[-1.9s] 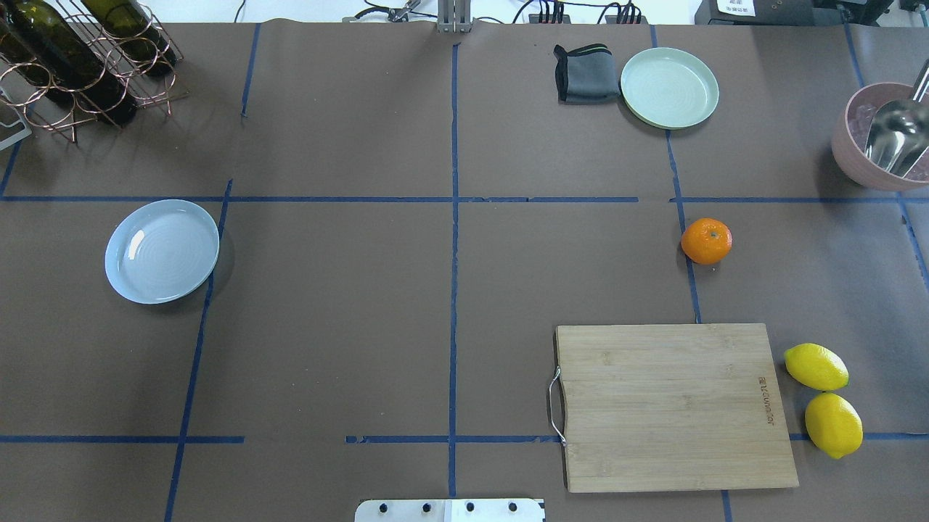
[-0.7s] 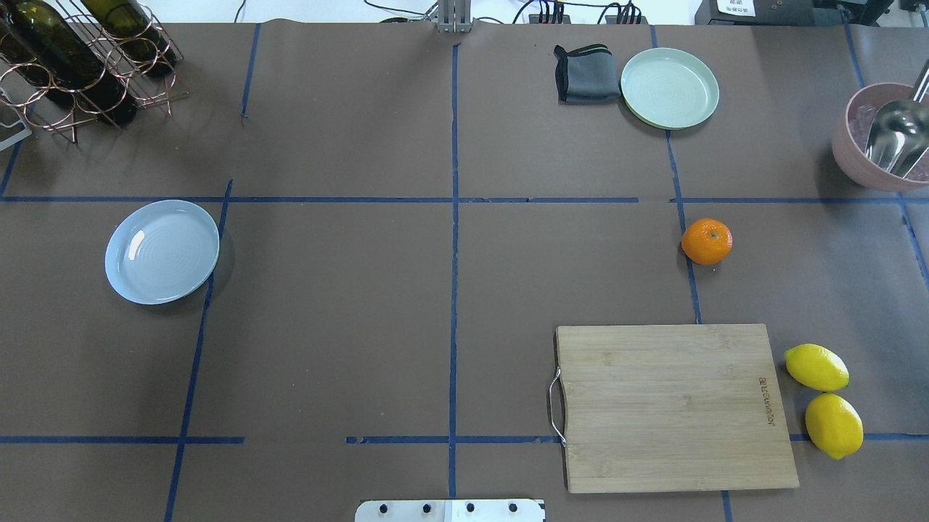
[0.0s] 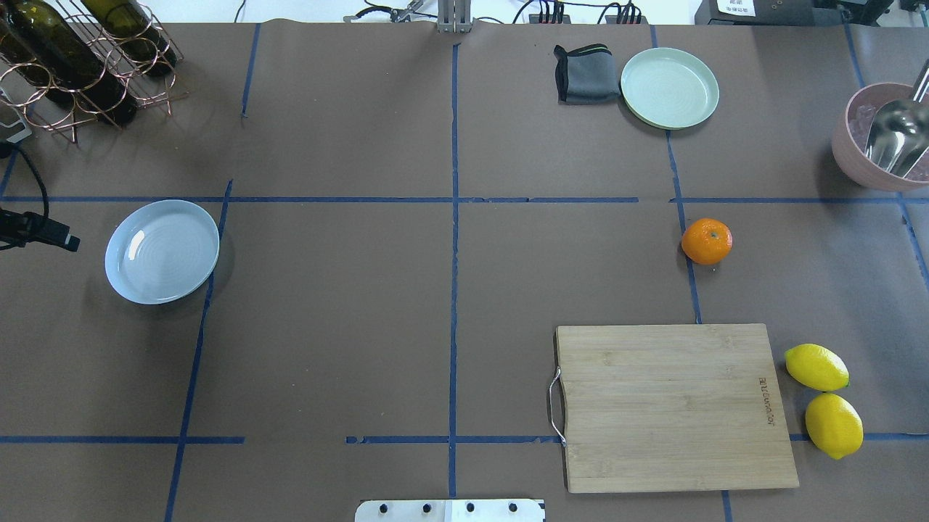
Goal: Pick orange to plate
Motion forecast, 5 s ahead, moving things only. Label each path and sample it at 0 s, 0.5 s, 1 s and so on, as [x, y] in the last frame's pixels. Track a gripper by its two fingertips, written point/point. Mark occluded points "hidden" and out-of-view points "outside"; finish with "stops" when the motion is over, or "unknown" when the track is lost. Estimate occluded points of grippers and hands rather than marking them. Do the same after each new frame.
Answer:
light blue plate: [161, 251] [162, 251] [165, 252] [169, 252] [234, 225] [367, 228] [432, 246] [453, 261] stops
robot's left gripper: [25, 241]/[73, 245] [74, 251]/[120, 251] [86, 255]/[127, 255] [116, 253]/[121, 253] [191, 221]/[192, 221] [331, 231]/[333, 231] [388, 256]/[389, 256] [401, 265]/[402, 264] [392, 265]/[418, 261] [385, 240]/[429, 231] [379, 239]/[423, 229]
robot's right gripper: outside outside outside outside outside outside outside outside outside [824, 207]/[869, 202] [719, 189]/[768, 195]

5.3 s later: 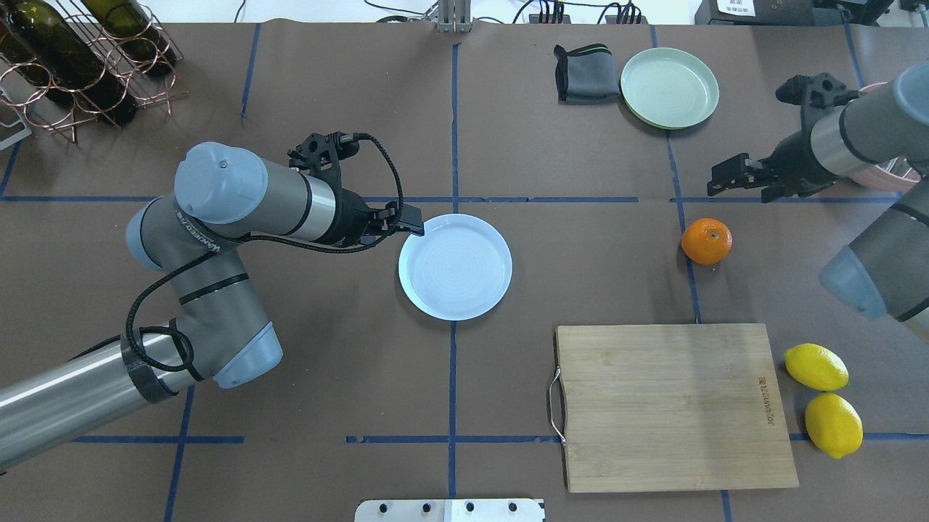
orange: [707, 241] [707, 241] [707, 241] [707, 241] [707, 241] [680, 229] [633, 228] [563, 243] [493, 258] [459, 265] [459, 265]
robot's left gripper: [374, 238]/[418, 229] [355, 225]/[399, 215] [350, 224]/[396, 213] [339, 224]/[385, 212] [312, 224]/[358, 213] [232, 215]/[279, 208] [92, 197]/[140, 205] [37, 194]/[87, 208] stops
robot's right gripper: [694, 200]/[743, 206] [684, 221]/[734, 225] [684, 232]/[733, 235] [680, 239]/[729, 242] [680, 244]/[719, 246] [652, 230]/[692, 233] [519, 230]/[559, 240] [445, 256]/[486, 267] [439, 265]/[480, 275] [437, 266]/[478, 275] [437, 257]/[488, 269]

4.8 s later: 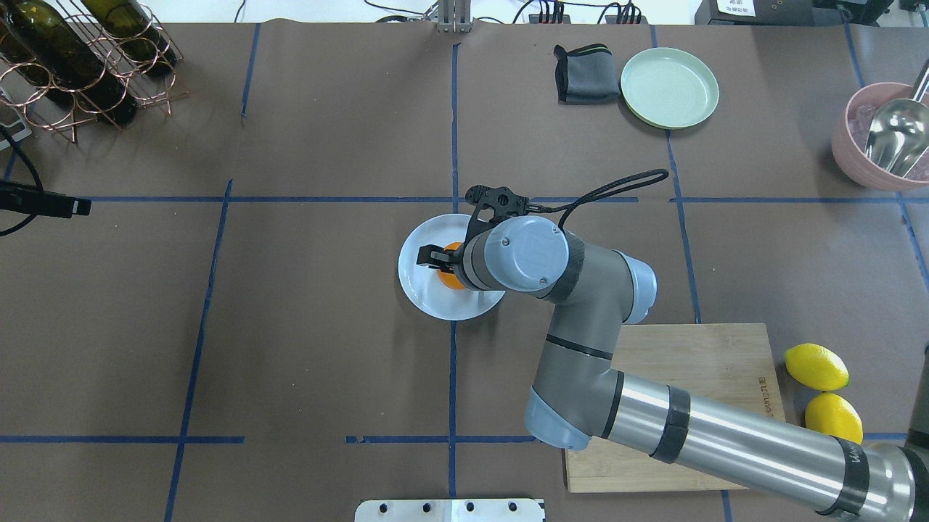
robot's left gripper: [36, 193]/[86, 207] [35, 193]/[86, 207] [25, 200]/[75, 215] outside outside outside outside outside outside outside outside
robot's right gripper: [433, 263]/[482, 275] [490, 237]/[542, 254] [697, 189]/[749, 203] [877, 182]/outside outside outside outside outside outside stops

